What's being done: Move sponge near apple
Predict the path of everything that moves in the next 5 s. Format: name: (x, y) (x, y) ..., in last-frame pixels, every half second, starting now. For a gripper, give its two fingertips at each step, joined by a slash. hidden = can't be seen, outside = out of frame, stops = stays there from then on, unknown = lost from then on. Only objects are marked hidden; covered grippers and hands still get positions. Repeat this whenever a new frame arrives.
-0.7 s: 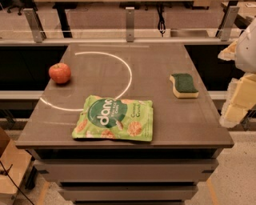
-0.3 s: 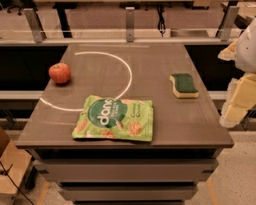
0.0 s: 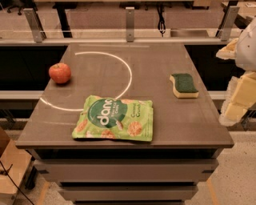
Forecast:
green and yellow sponge: (184, 86) (184, 86) (184, 86) (184, 86) (184, 86) (184, 86) (184, 86) (184, 86) (184, 86) (183, 86) (179, 81)
robot gripper: (225, 121)/(218, 55) (217, 114)/(211, 52) (208, 107)/(208, 49) (200, 100)/(207, 47) (191, 92)/(206, 44) (186, 93)/(201, 49) (181, 93)/(197, 56) (177, 95)/(194, 63) (174, 98)/(189, 70) (172, 99)/(185, 76) (170, 92)/(180, 71)

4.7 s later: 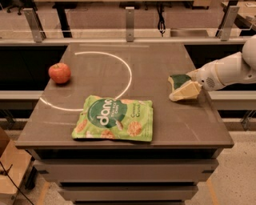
green and yellow sponge: (182, 86) (178, 78) (173, 69) (166, 62) (144, 61) (118, 59) (92, 60) (81, 61) (73, 63) (65, 64) (66, 66)
robot gripper: (172, 98)/(183, 77) (168, 89)/(178, 68) (165, 81)/(174, 60) (158, 75)/(167, 53) (137, 74)/(144, 51) (111, 74)/(118, 48) (86, 76)/(92, 50) (76, 76)/(81, 51) (68, 77)/(72, 52) (60, 78)/(65, 54) (60, 79)/(66, 57)

